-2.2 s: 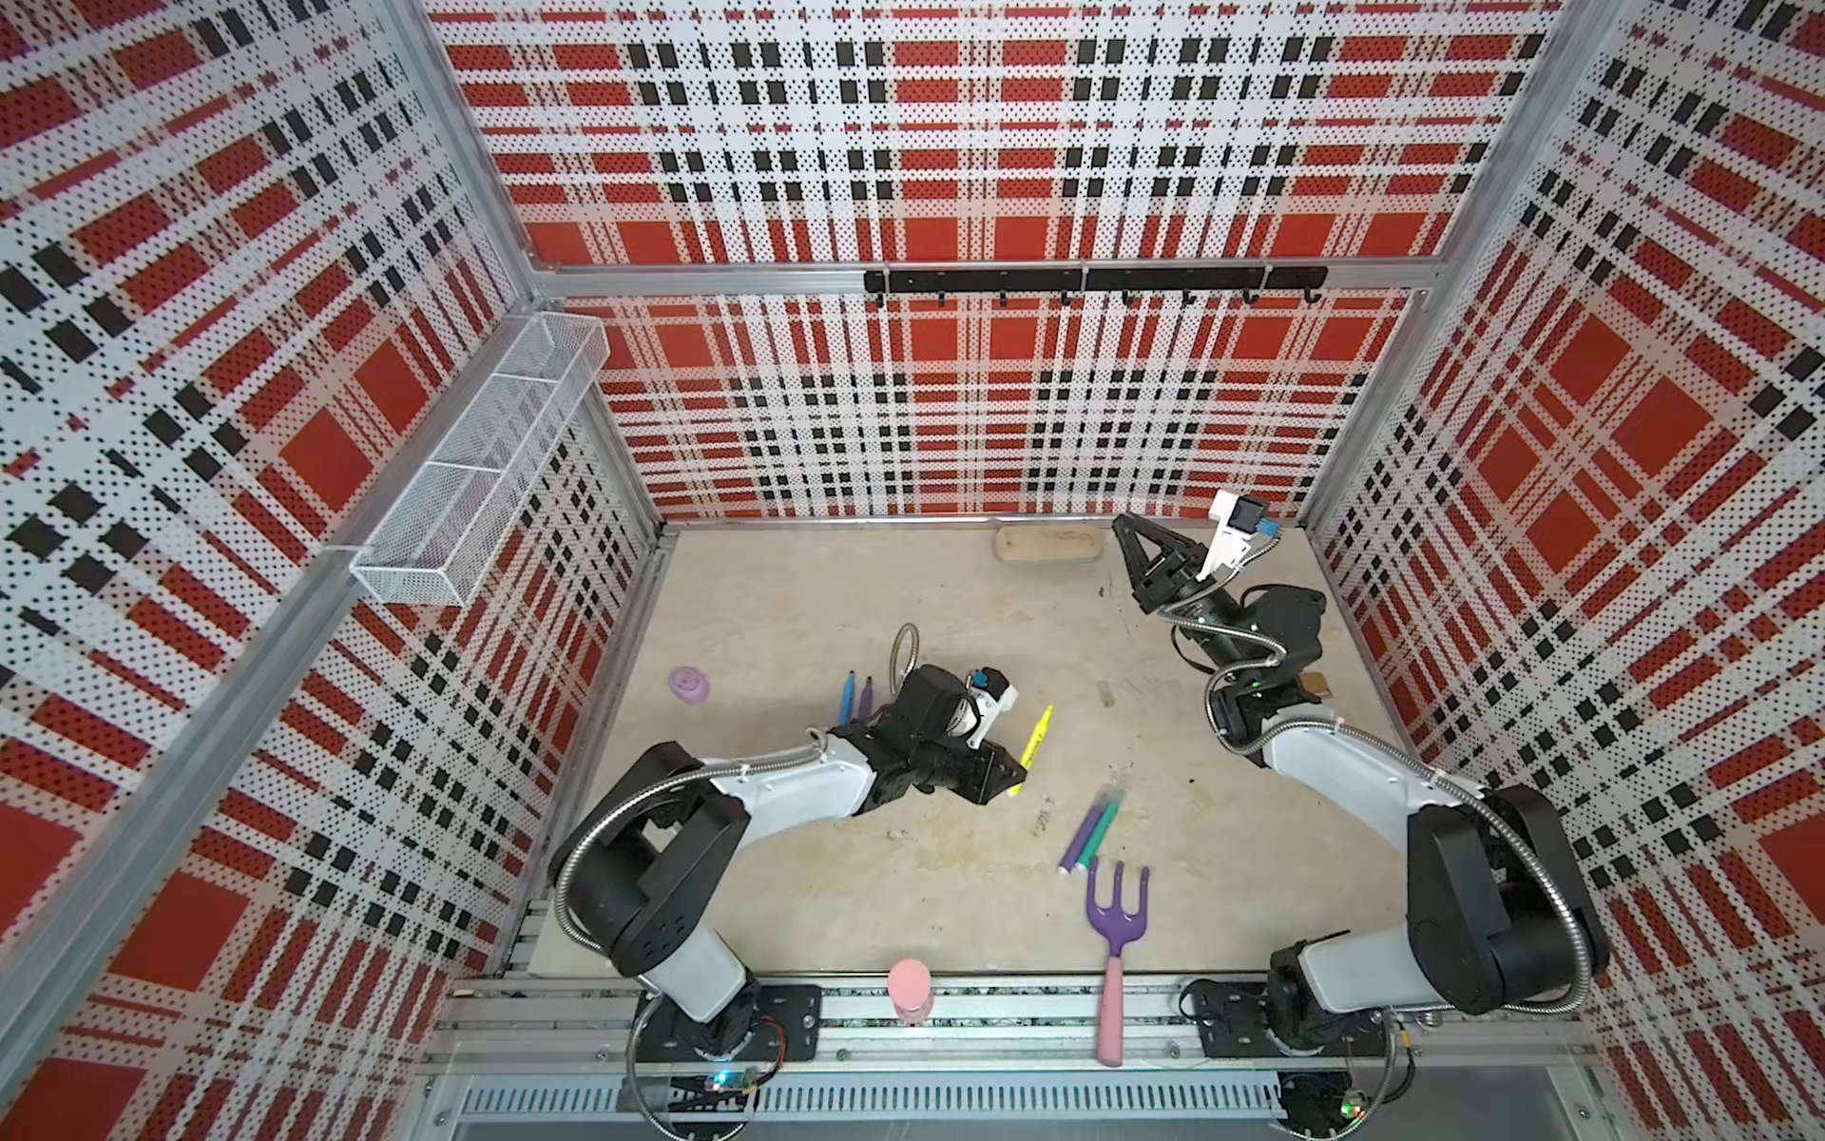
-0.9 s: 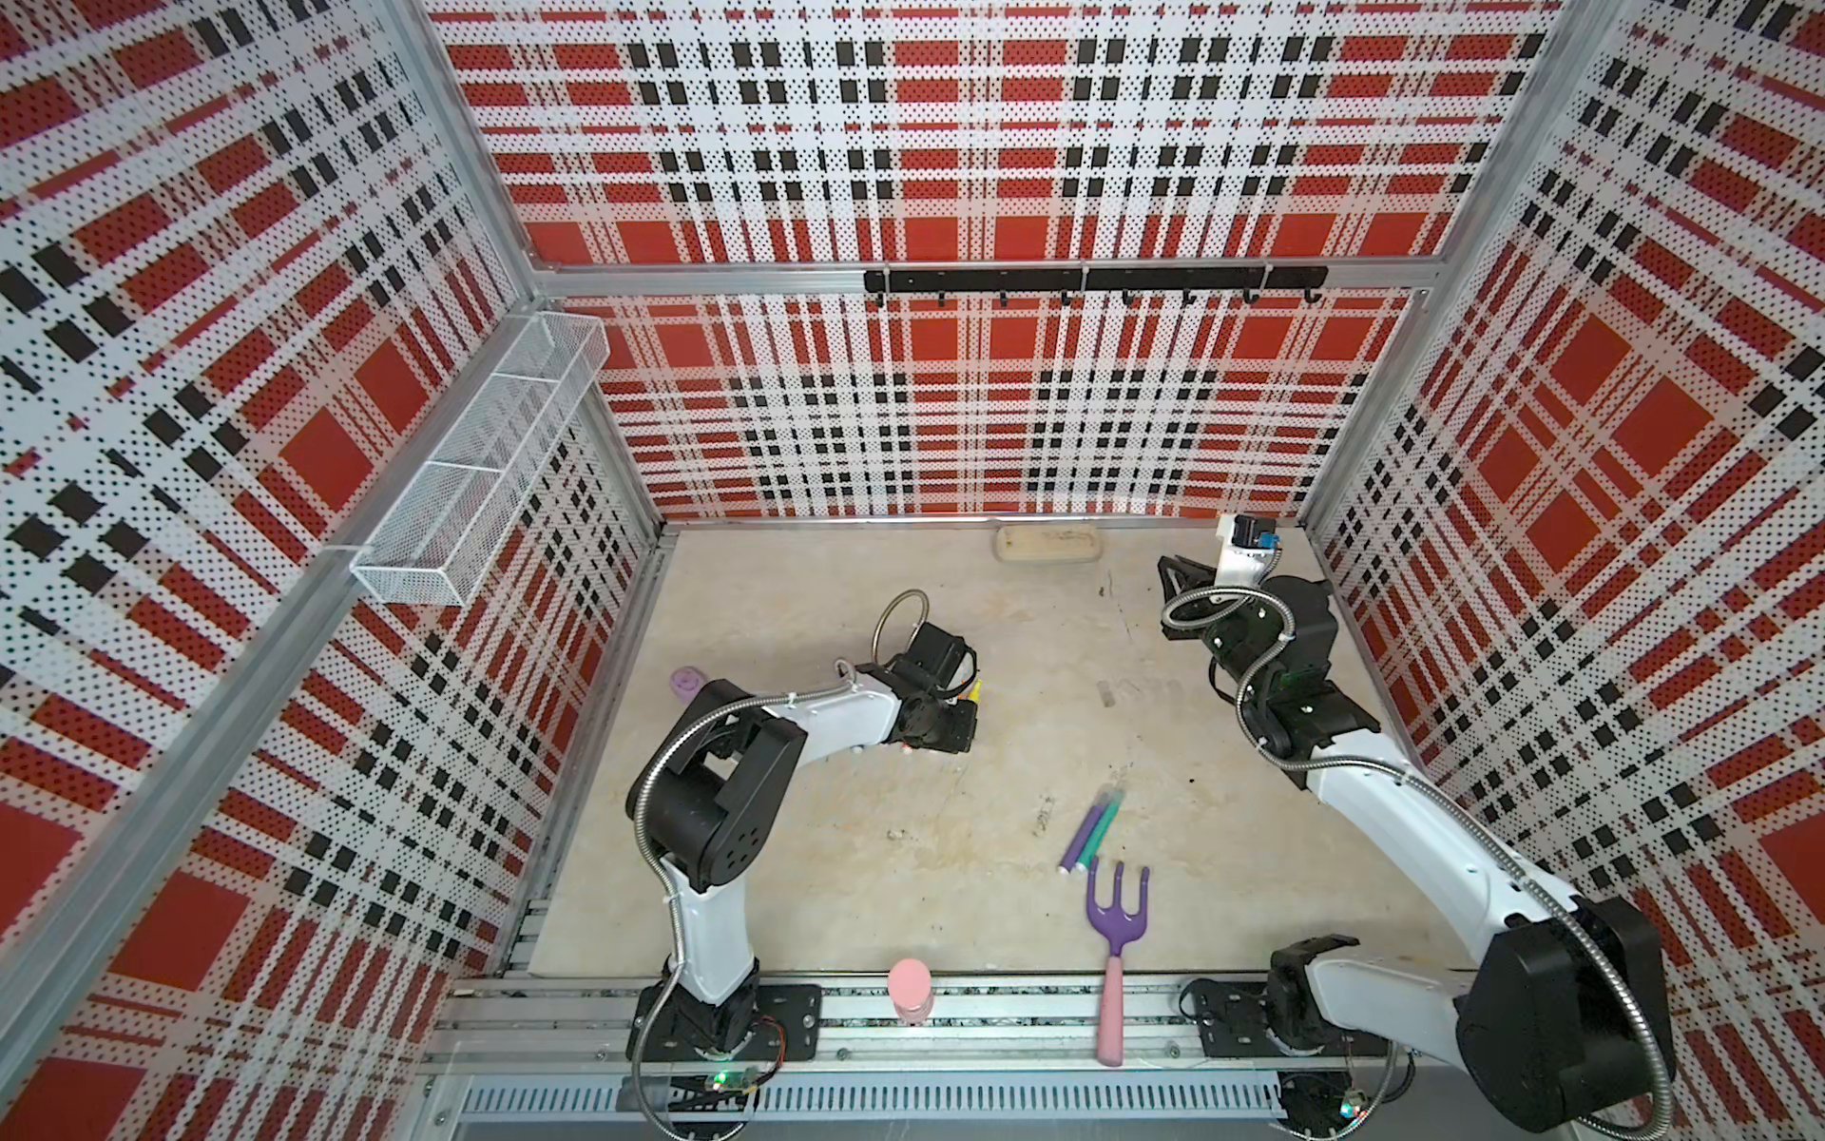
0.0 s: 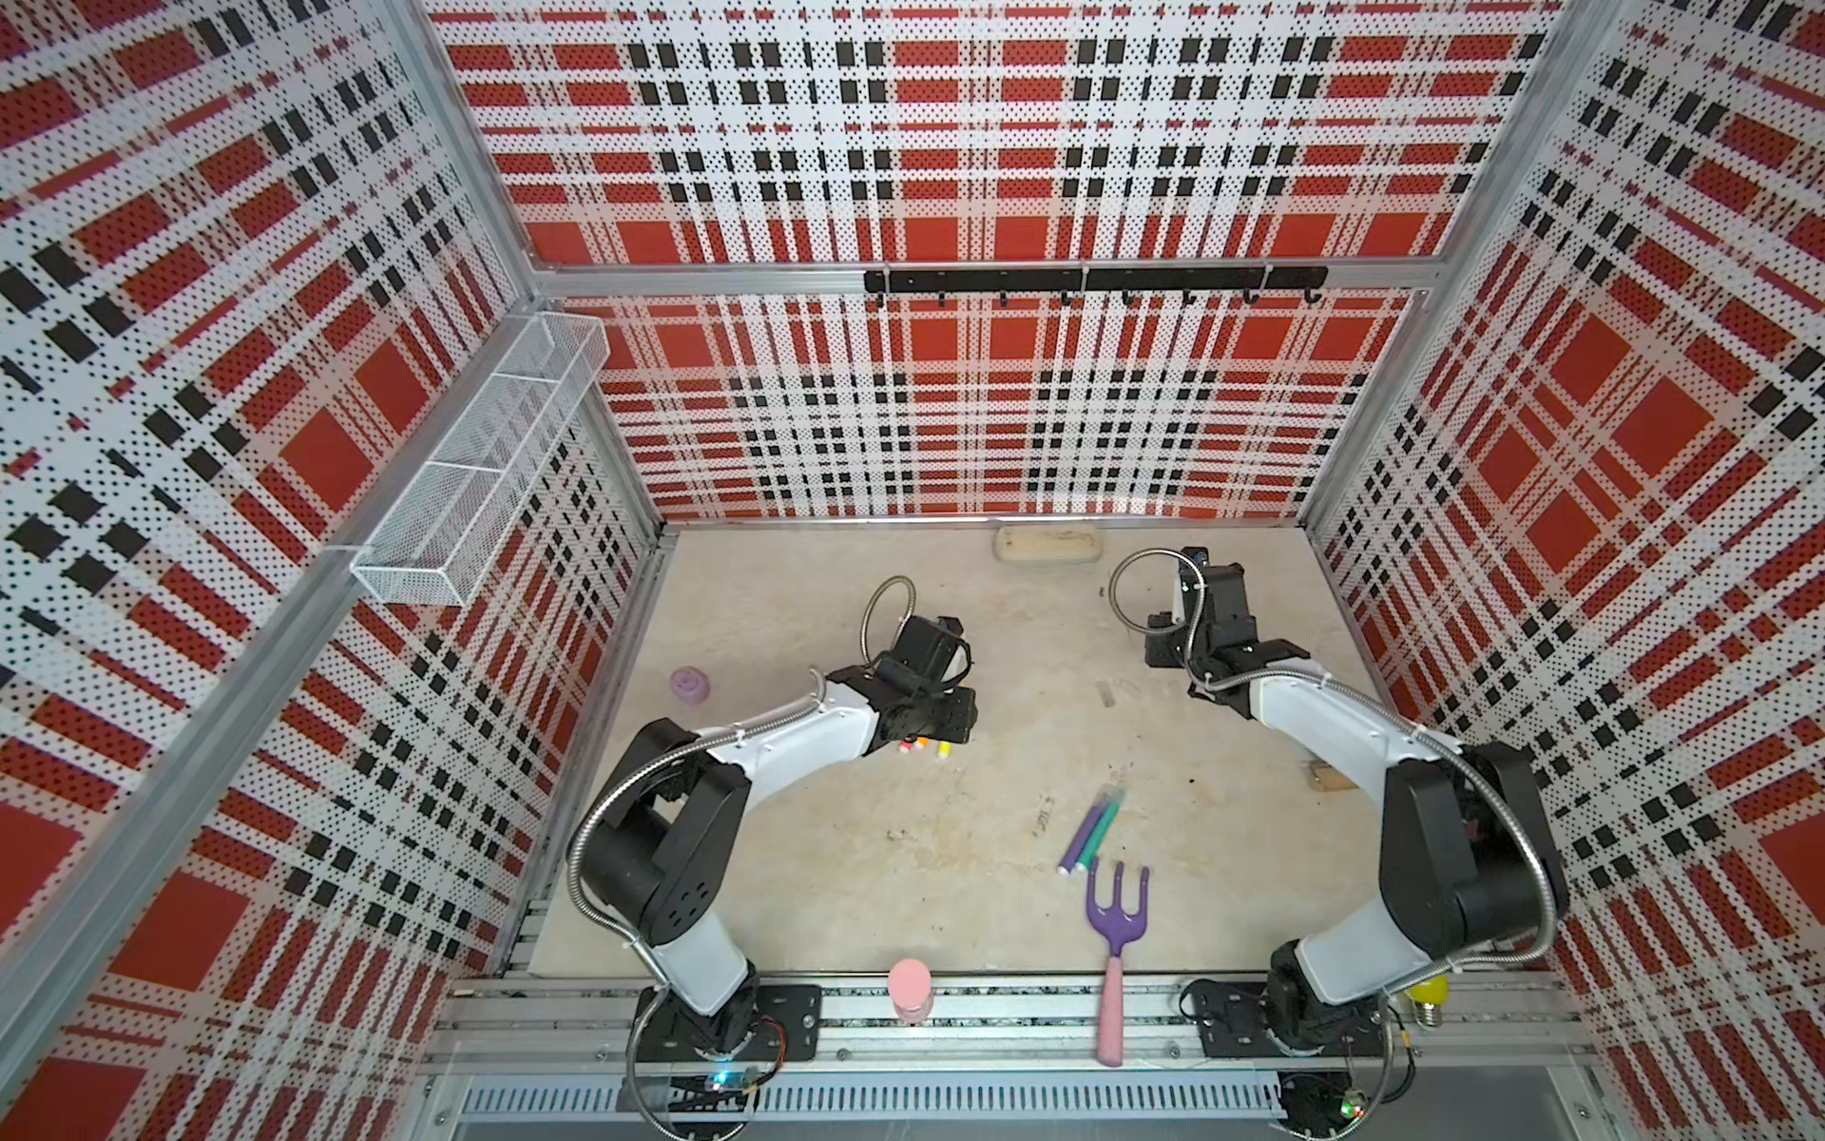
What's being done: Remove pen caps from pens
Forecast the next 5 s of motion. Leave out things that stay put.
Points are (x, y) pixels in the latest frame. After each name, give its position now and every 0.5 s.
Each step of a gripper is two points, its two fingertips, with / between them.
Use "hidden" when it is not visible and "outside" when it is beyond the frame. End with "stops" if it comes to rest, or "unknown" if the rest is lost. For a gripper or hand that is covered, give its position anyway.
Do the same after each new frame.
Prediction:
robot's left gripper: (951, 712)/(976, 716) (971, 700)/(1000, 709) (1004, 724)/(1034, 738) (1036, 749)/(1066, 767) (1061, 789)/(1087, 811) (1070, 807)/(1095, 829) (1067, 807)/(1090, 829) (1059, 802)/(1079, 820) (1047, 820)/(1070, 840) (1052, 845)/(1072, 861) (1052, 838)/(1062, 845)
robot's right gripper: (1162, 628)/(1172, 628) (1196, 664)/(1206, 664) (1193, 681)/(1202, 681) (1187, 690)/(1205, 690) (1184, 682)/(1208, 682) (1187, 656)/(1214, 656) stops

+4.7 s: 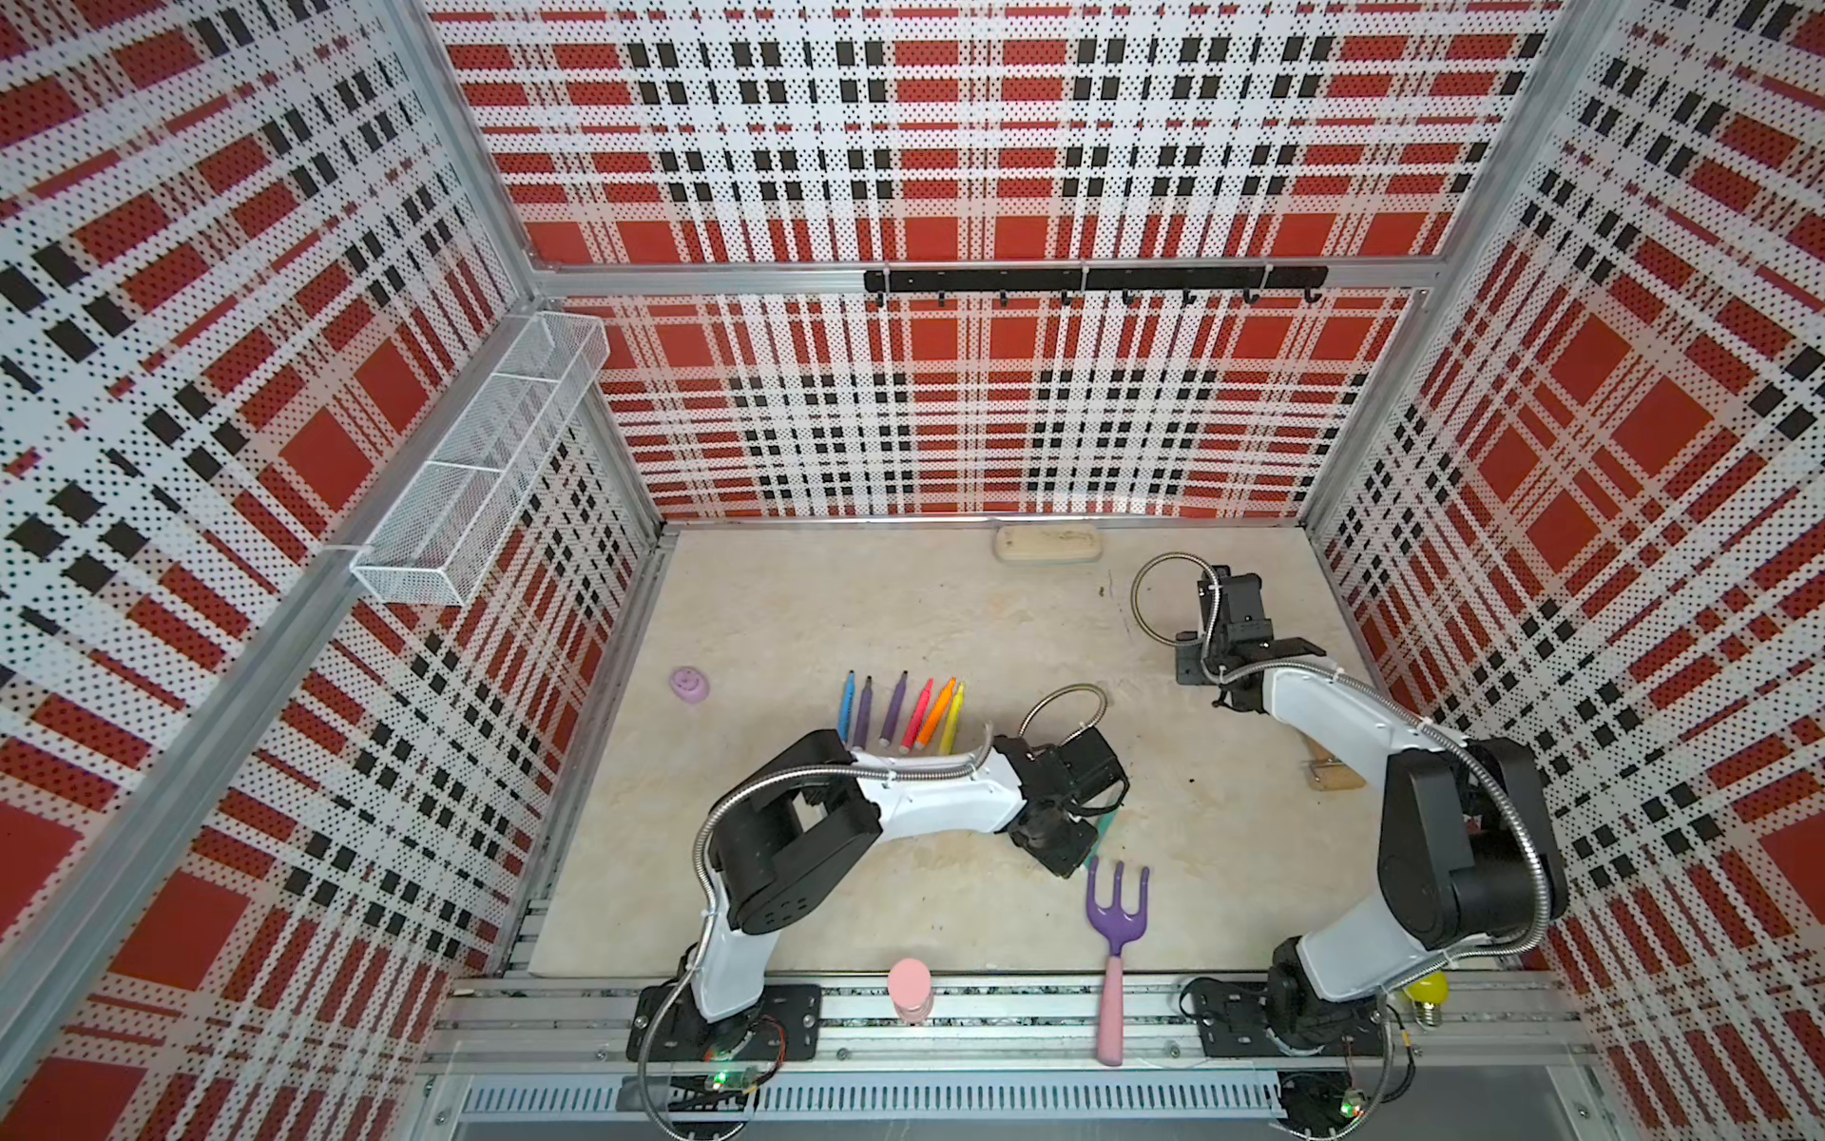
robot's left gripper: (1054, 847)/(1071, 860) (1051, 831)/(1059, 836) (978, 768)/(987, 772) (981, 724)/(989, 727) (978, 721)/(986, 725) (977, 726)/(985, 730) (984, 737)/(992, 741) (968, 718)/(1009, 740) (990, 735)/(1000, 740) (994, 731)/(1002, 735) (1002, 708)/(1011, 711)
robot's right gripper: (1189, 654)/(1218, 655) (1187, 654)/(1215, 654) (1119, 648)/(1144, 646) (1038, 646)/(1049, 635) (992, 661)/(1001, 646) (988, 659)/(997, 648) (990, 657)/(993, 653) (982, 666)/(985, 661) (980, 667)/(983, 662) (980, 659)/(984, 654) (985, 627)/(990, 623)

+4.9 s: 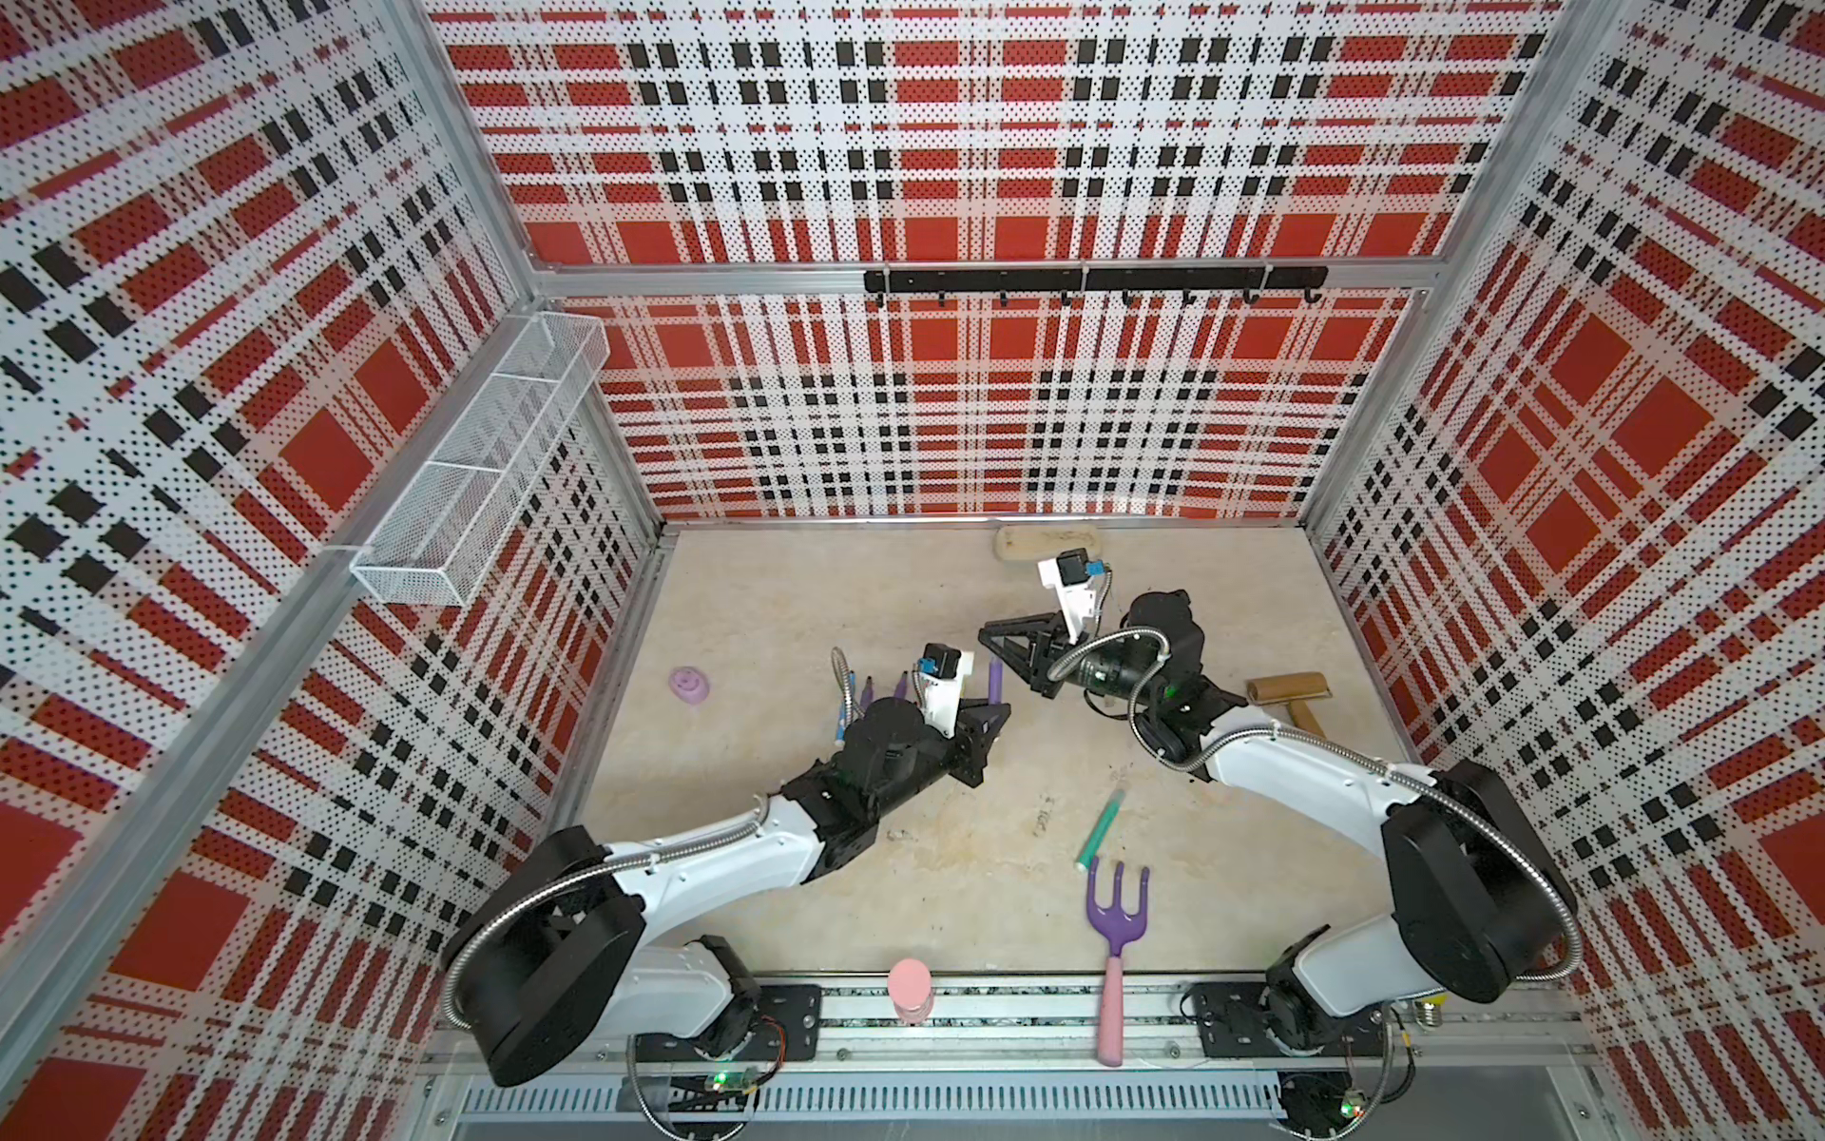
purple pen: (992, 699) (1015, 756) hidden hidden (981, 733) (981, 733) hidden hidden (981, 733) stops
robot's left gripper: (1000, 709)/(1008, 713) (1010, 778)/(1018, 782) (997, 739)/(1006, 742) (980, 743)/(989, 746) (964, 739)/(988, 746) (993, 699)/(1025, 710) (1037, 725)/(1068, 744) (1057, 748)/(1087, 770) (1080, 764)/(1108, 786) (1080, 806)/(1108, 831) (1077, 836)/(1105, 862)
robot's right gripper: (983, 630)/(987, 626) (1047, 542)/(1052, 537) (1076, 547)/(1085, 544) (1130, 569)/(1140, 567) (1150, 604)/(1160, 605) (1174, 632)/(1184, 633) (1163, 647)/(1172, 648) (1156, 651)/(1171, 652) (1152, 650)/(1170, 651) (1149, 628)/(1173, 629) (1151, 630)/(1177, 631)

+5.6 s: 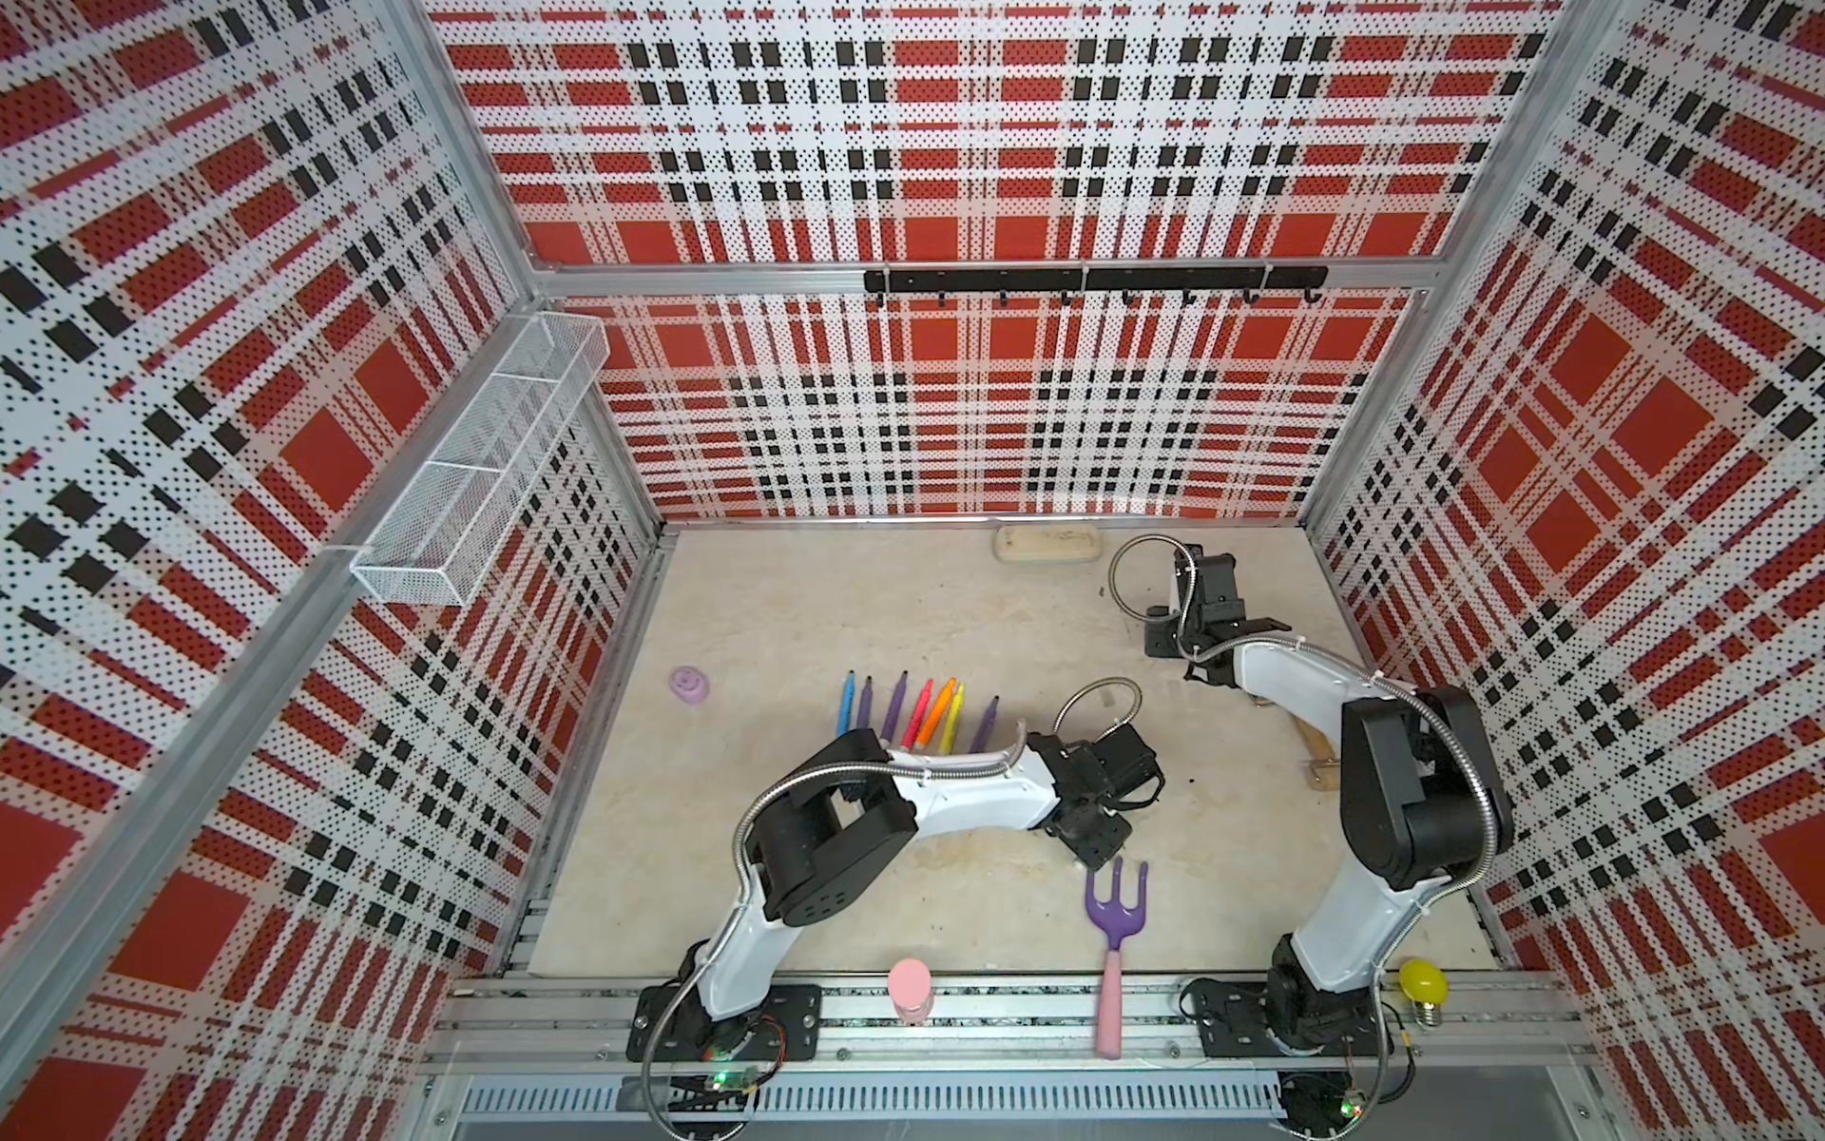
green pen: hidden (1098, 824) (1082, 813) (1061, 783) (1040, 750) (1019, 717) (1006, 708) stops
robot's left gripper: (1082, 824)/(1109, 849) (1090, 819)/(1112, 839) (1087, 815)/(1096, 822) (1015, 761)/(1023, 766) (1014, 722)/(1022, 726) (1011, 703)/(1019, 707) (1001, 699)/(1010, 703) stops
robot's right gripper: (1152, 627)/(1178, 628) (1153, 625)/(1179, 627) (1170, 614)/(1196, 616) (1153, 614)/(1180, 615) (1050, 622)/(1066, 615) (1021, 646)/(1032, 638) (1017, 641)/(1030, 635) (1019, 628)/(1025, 620) (995, 652)/(1003, 645) stops

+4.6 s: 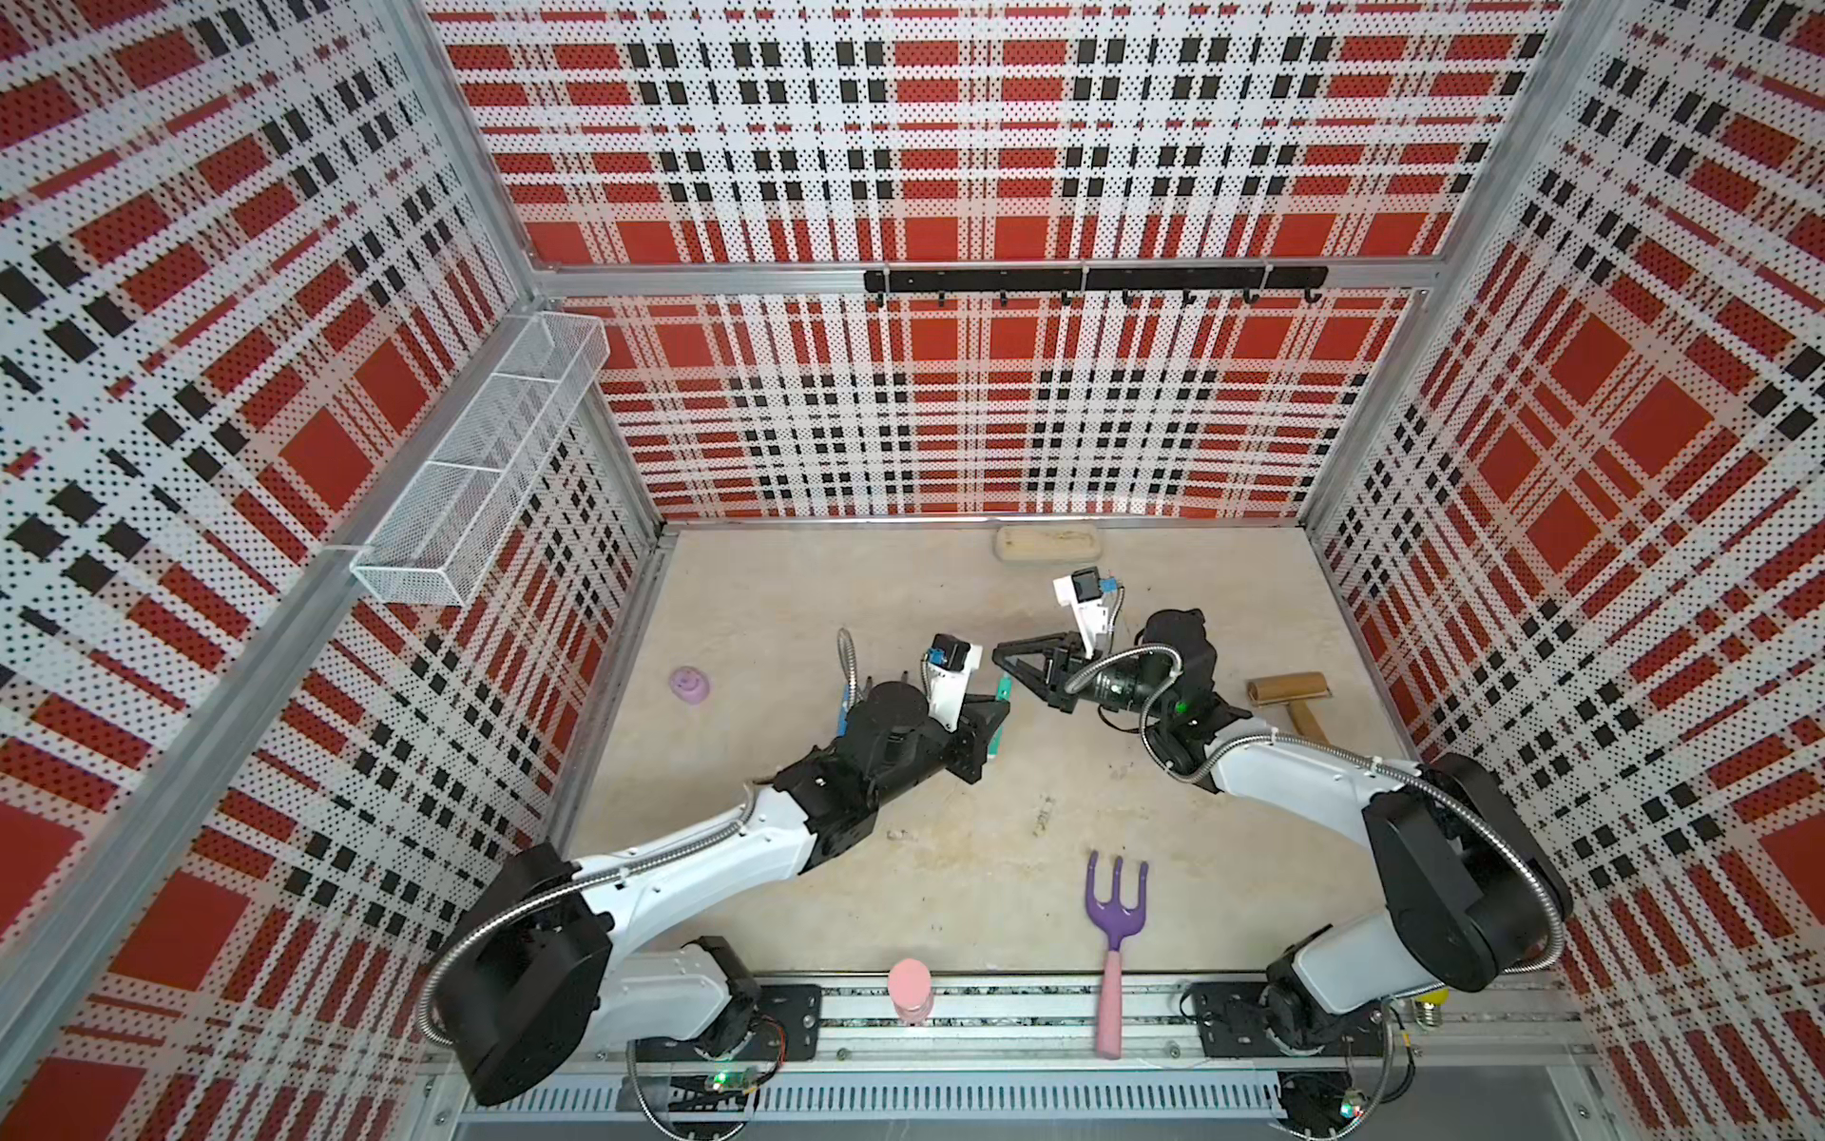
green pen: (998, 710) (998, 708) (1002, 702) (1010, 687) (1027, 669) (1044, 660) (1057, 652) (1051, 666) (1022, 720) hidden hidden
robot's left gripper: (996, 701)/(1005, 706) (994, 703)/(1013, 713) (1004, 710)/(1011, 714) (1014, 690)/(1021, 693) (1031, 686)/(1038, 690) (1048, 677)/(1056, 681) (1056, 672)/(1064, 677) (1029, 774)/(1035, 779) (1014, 788)/(1021, 793) (979, 711)/(987, 714) (817, 706)/(827, 705)
robot's right gripper: (995, 653)/(999, 650) (996, 650)/(999, 646) (998, 644)/(1002, 641) (1004, 617)/(1007, 614) (1026, 609)/(1029, 607) (1050, 595)/(1054, 594) (1062, 585)/(1066, 584) (1142, 479)/(1148, 477) (1203, 451)/(1212, 447) (1193, 522)/(1204, 521) (1184, 607)/(1194, 607)

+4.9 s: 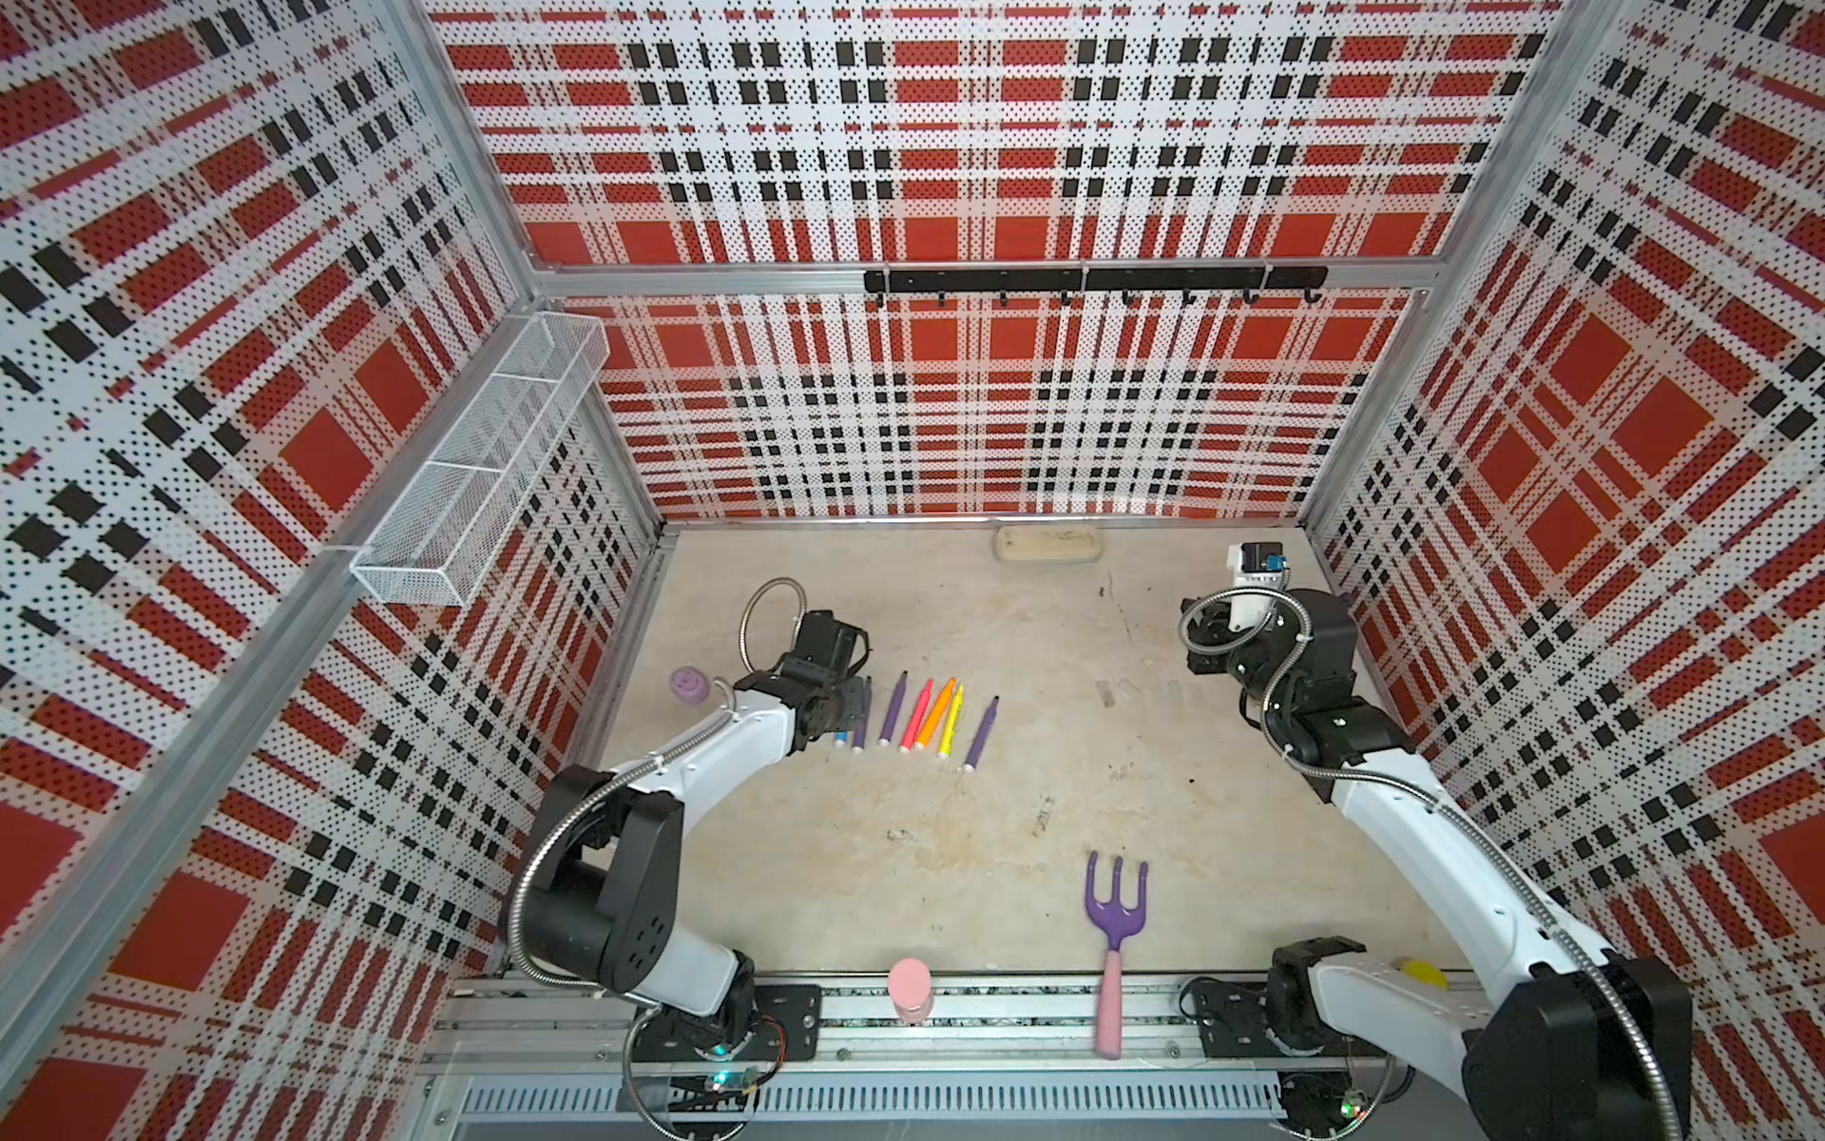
robot's left gripper: (828, 704)/(838, 703) (795, 721)/(805, 721) (798, 718)/(823, 718) (807, 679)/(842, 680) (809, 683)/(848, 686) (806, 678)/(846, 682) (804, 675)/(845, 678) (729, 664)/(787, 658) (680, 715)/(750, 696) (717, 661)/(785, 655) (720, 663)/(787, 658)
robot's right gripper: (1184, 604)/(1195, 604) (1182, 612)/(1193, 612) (1172, 618)/(1183, 618) (1180, 673)/(1191, 673) (1181, 647)/(1192, 647) (1178, 659)/(1190, 659) (1174, 660)/(1191, 661) (1173, 630)/(1225, 632) (1234, 668)/(1314, 686) (1247, 679)/(1328, 696) (1215, 670)/(1288, 673)

